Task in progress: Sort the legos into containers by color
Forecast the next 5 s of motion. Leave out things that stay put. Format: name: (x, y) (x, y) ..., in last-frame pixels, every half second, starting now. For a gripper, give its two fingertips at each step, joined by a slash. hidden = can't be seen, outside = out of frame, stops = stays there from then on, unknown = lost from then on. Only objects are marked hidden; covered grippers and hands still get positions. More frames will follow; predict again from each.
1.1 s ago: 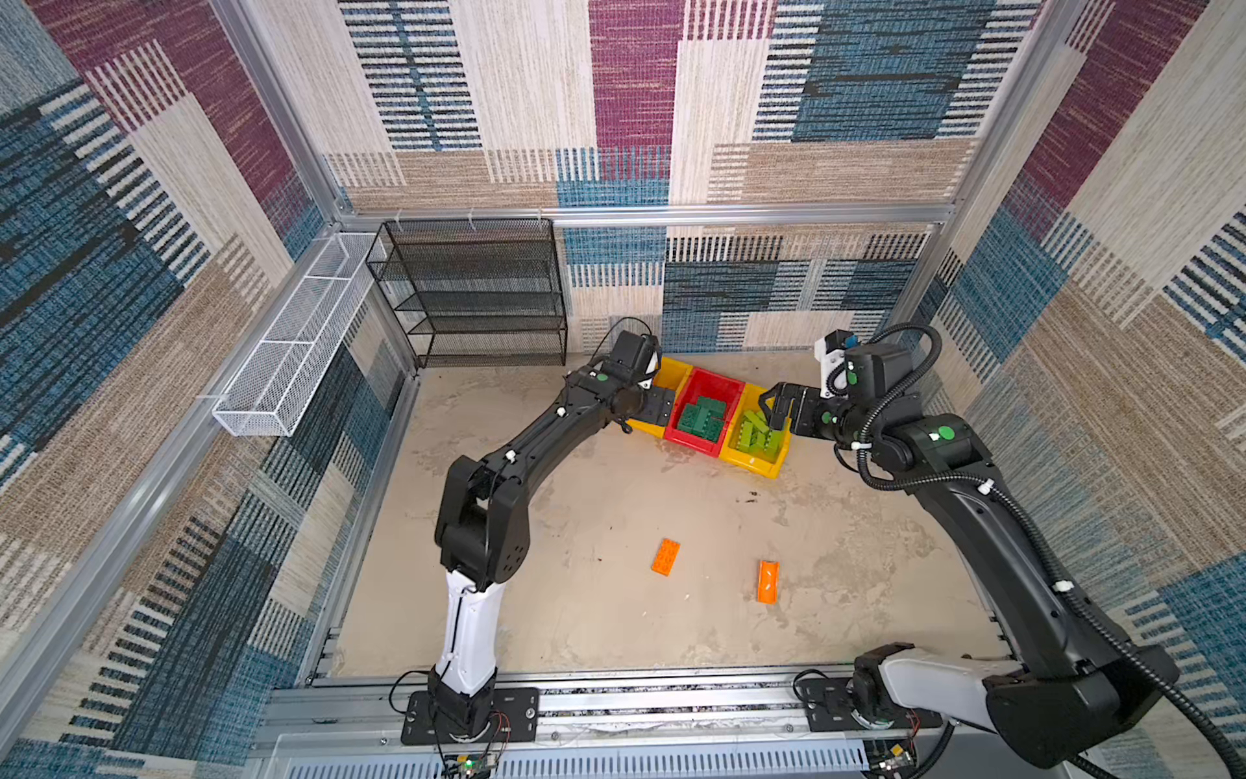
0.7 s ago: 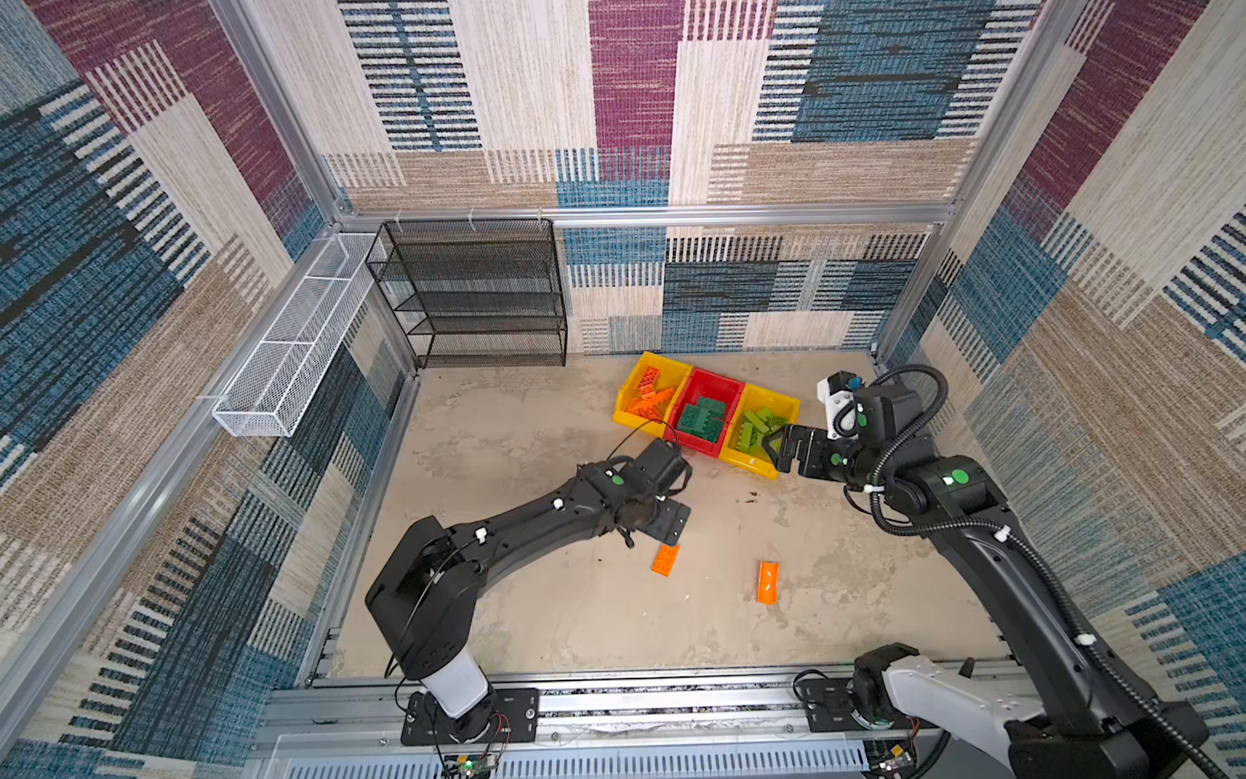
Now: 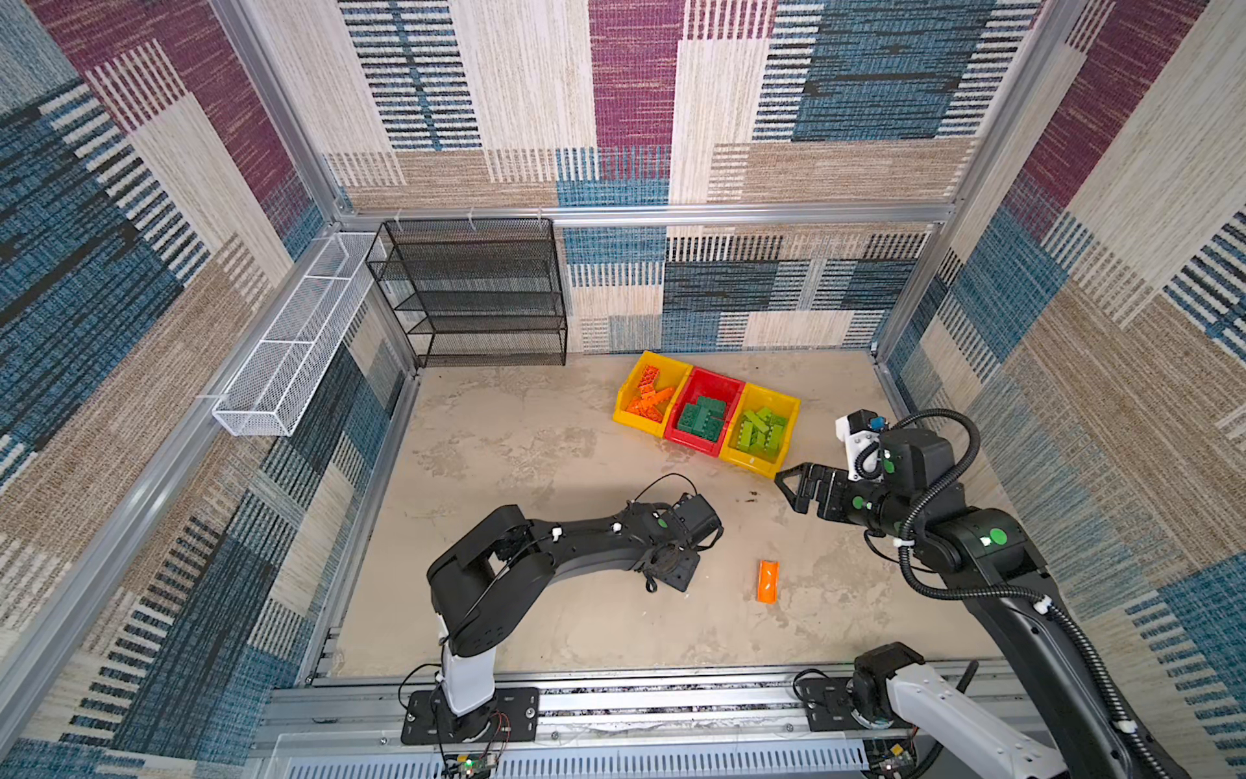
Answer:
orange lego brick: (767, 580) (767, 580) (767, 580) (767, 580) (767, 580) (767, 580) (767, 580) (765, 580) (758, 571) (708, 469) (658, 392)
left gripper: (697, 561)/(683, 590) (686, 511)/(674, 539) (664, 424)/(655, 448) (662, 373)/(647, 393) (667, 368)/(663, 397) (625, 396)/(621, 432) (576, 460)/(577, 502) (557, 489)/(561, 533) (559, 481)/(563, 524) (535, 458)/(540, 500) (505, 451)/(515, 490)
right gripper: (777, 477)/(794, 510) (776, 469)/(792, 503) (763, 444)/(778, 474) (748, 411)/(759, 437) (747, 415)/(757, 437) (746, 472)/(756, 492) (743, 521)/(753, 539) (748, 549)/(758, 567) (754, 556)/(764, 575) (704, 458)/(717, 473) (656, 377)/(668, 390)

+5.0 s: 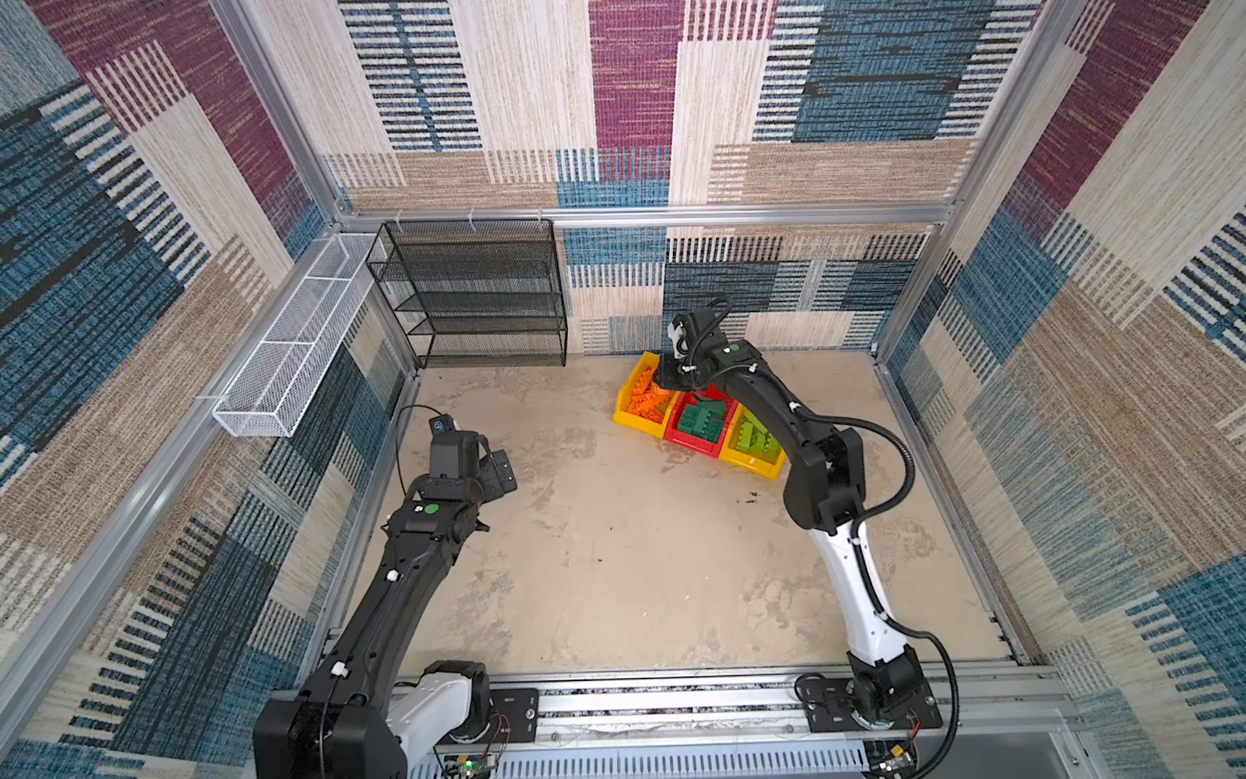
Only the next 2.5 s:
right gripper: (656, 376)/(668, 389) (661, 386)/(673, 404) (735, 444)/(739, 472) (800, 455)/(793, 493) stops

